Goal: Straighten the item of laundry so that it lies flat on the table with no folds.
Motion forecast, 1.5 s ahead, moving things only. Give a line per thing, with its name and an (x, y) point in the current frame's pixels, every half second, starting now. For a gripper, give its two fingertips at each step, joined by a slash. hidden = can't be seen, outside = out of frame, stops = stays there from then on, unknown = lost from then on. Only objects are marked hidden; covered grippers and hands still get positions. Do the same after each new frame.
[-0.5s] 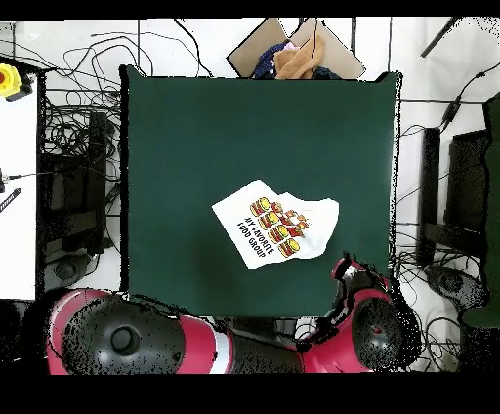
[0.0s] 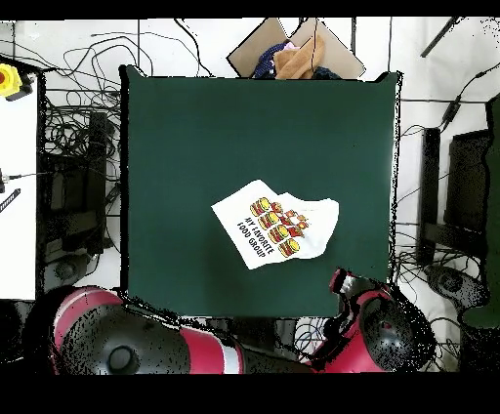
gripper: (345, 269)/(360, 273) (353, 267)/(369, 272) (352, 253)/(368, 258) (344, 231)/(360, 236)

